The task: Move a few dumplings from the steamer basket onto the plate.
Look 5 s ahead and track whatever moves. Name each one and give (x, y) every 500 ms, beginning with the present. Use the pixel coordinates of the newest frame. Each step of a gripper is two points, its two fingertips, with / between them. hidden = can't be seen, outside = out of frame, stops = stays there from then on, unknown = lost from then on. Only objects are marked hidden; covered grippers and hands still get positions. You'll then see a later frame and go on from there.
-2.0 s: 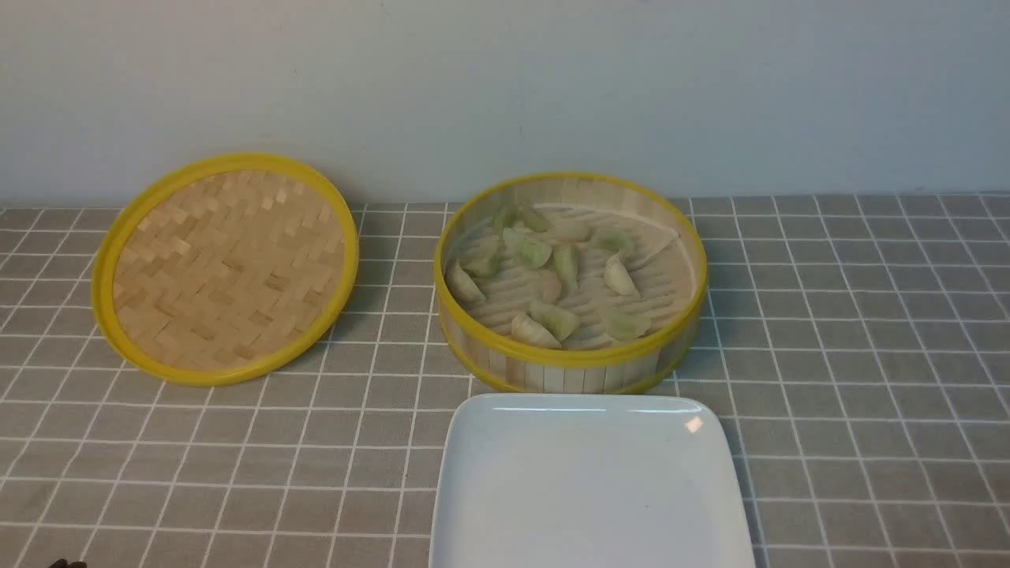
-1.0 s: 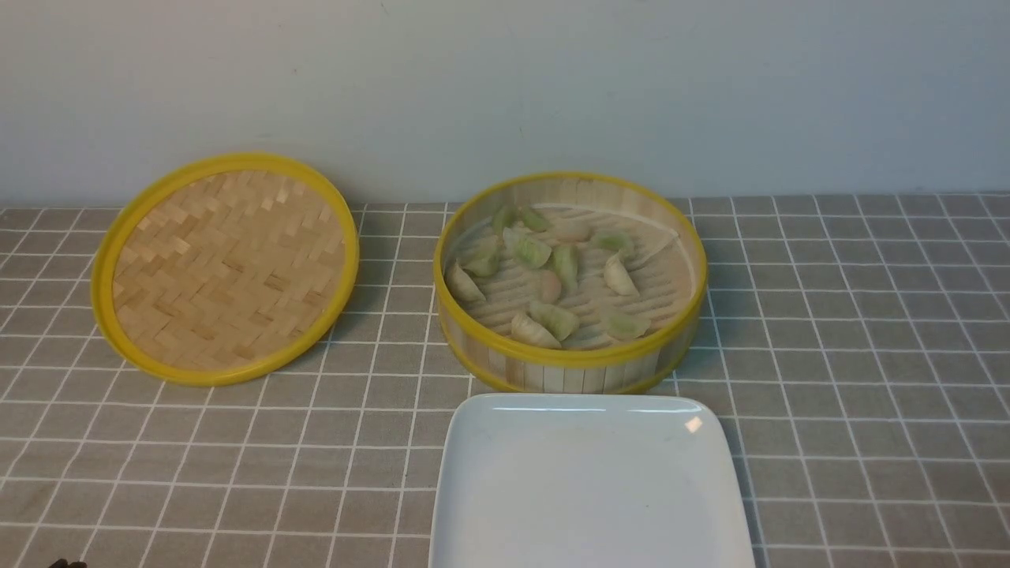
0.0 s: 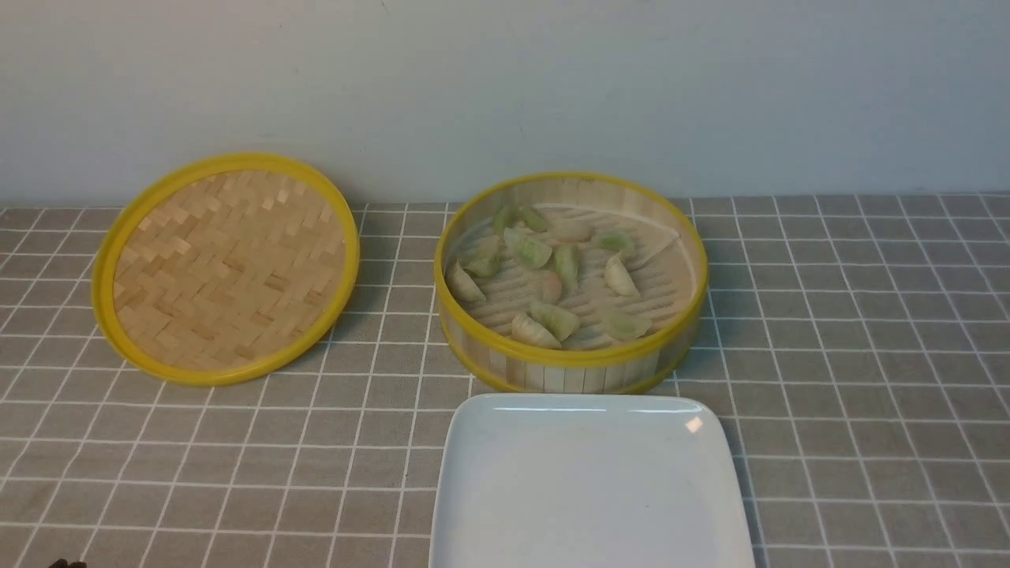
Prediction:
white dumpling: (620, 276) (620, 276) (620, 276) (624, 278) (634, 258) (646, 434) (630, 543) (625, 559) stops
green dumpling: (554, 319) (554, 319) (554, 319) (554, 319) (554, 319) (554, 319) (554, 319) (554, 319) (557, 320) (557, 273) (652, 458)
green dumpling: (625, 323) (625, 323) (625, 323) (625, 323) (625, 323) (625, 323) hidden (625, 323) (640, 315) stops
robot's right gripper: outside (834, 199)/(834, 199) (656, 228)/(656, 228) (603, 269)/(642, 258) (614, 264)/(630, 258) (645, 430)/(664, 422) (597, 525)/(646, 495) (573, 239)/(626, 216) (549, 328)/(580, 314) (545, 274)/(567, 266) (639, 459)/(664, 449)

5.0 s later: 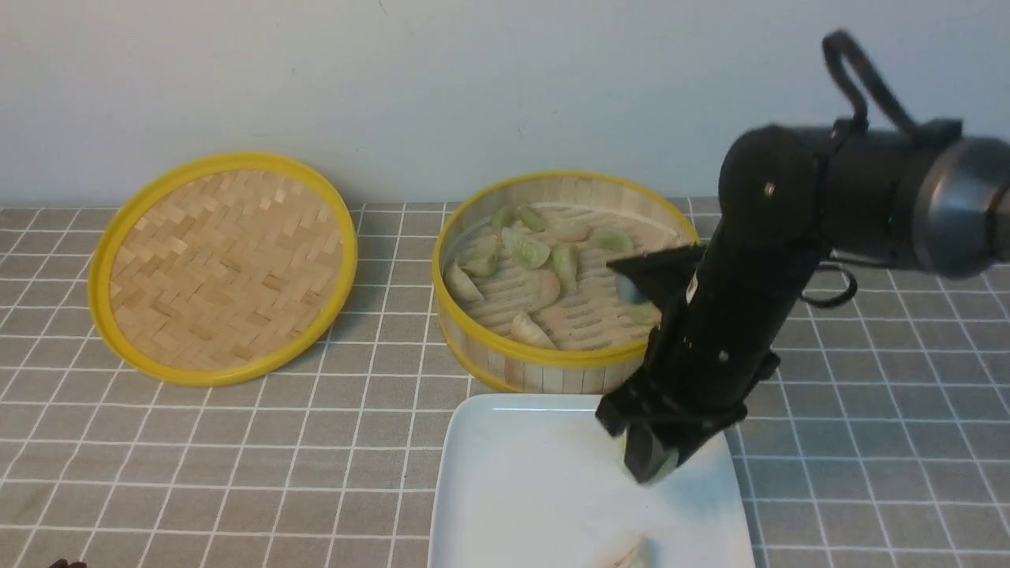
green dumpling: (652, 458) (620, 503) (614, 503) (609, 503) stops
green dumpling: (645, 312) hidden hidden hidden (682, 426) (639, 494) (649, 494) stops
robot's right gripper: (639, 459)/(664, 449) (581, 413)/(638, 381) (613, 296)/(661, 274) (623, 259)/(636, 254) (649, 408)/(664, 402) (616, 452)/(658, 436) (691, 226)/(693, 224) outside outside outside outside

